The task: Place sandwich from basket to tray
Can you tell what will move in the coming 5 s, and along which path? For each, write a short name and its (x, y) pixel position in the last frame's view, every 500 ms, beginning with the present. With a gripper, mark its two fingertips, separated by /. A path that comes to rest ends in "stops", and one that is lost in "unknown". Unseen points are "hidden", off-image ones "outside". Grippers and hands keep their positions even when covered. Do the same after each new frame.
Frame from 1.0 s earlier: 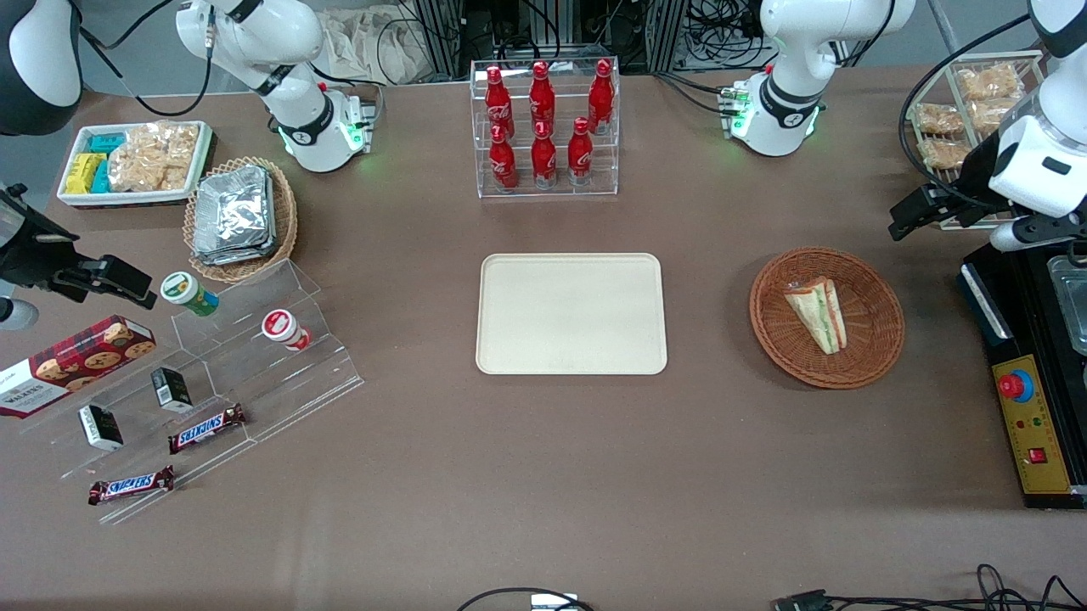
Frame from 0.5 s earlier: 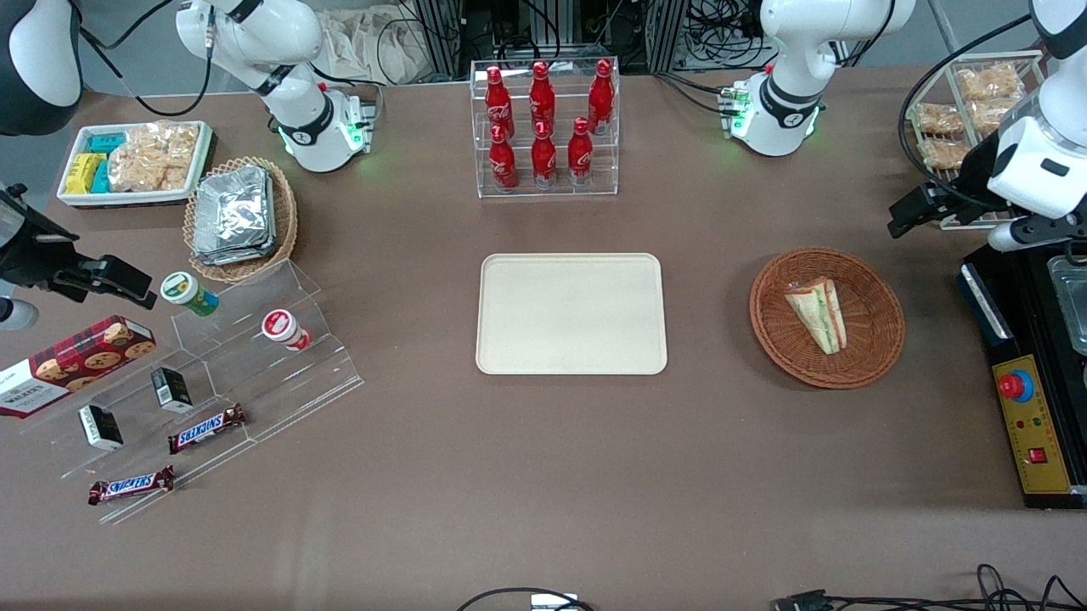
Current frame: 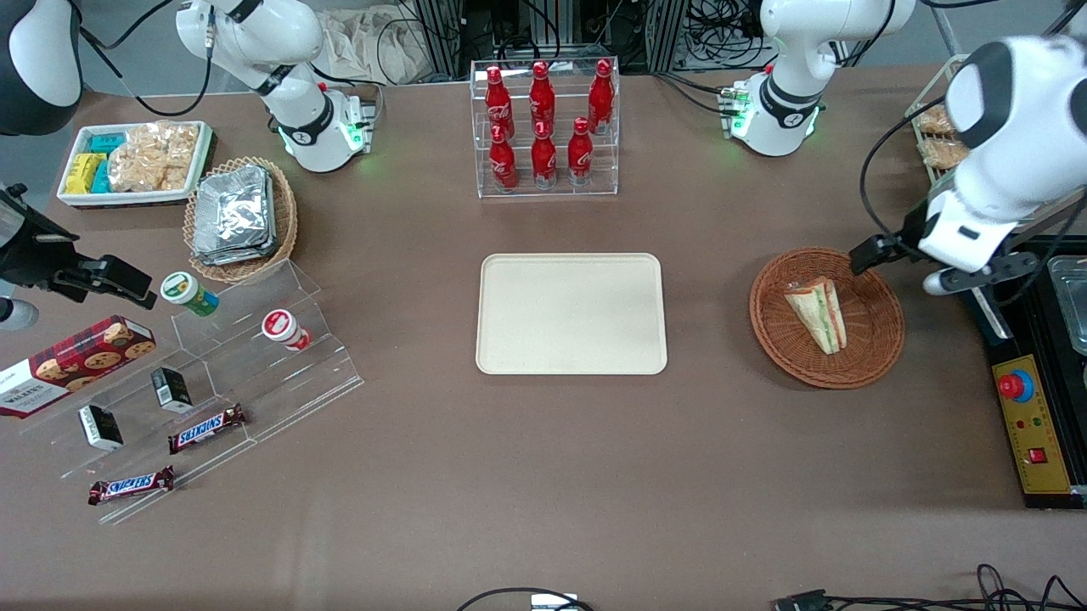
wrapped triangular sandwich: (819, 314) (819, 314) (819, 314) (824, 311) (871, 284) (907, 245) (758, 264) (667, 283) (634, 301) (625, 312) (624, 315)
gripper: (855, 270)/(907, 257) (819, 301)/(863, 288) (797, 311)/(836, 300) (806, 311)/(823, 307) (849, 283)/(858, 281) (910, 231)/(922, 229) (750, 239)/(762, 239) (645, 247)/(656, 247) (617, 275)/(627, 276) (615, 297)/(624, 297) (619, 304)/(627, 304)

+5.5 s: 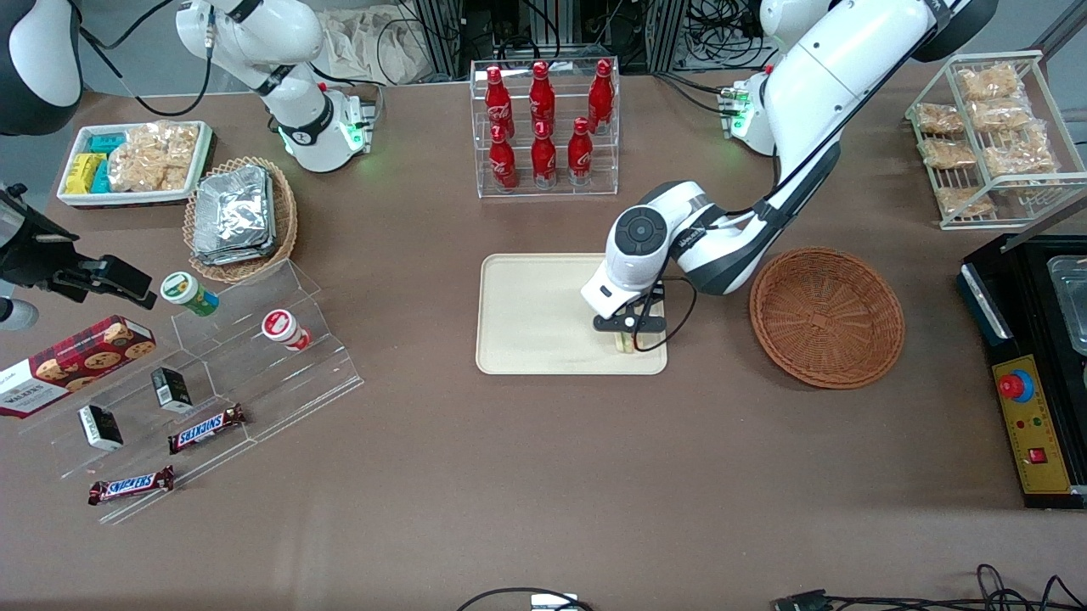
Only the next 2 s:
gripper: (613, 305)/(631, 305) (612, 304)/(657, 303) (647, 291)/(700, 282) (742, 267)/(808, 256) (878, 253)/(945, 245)

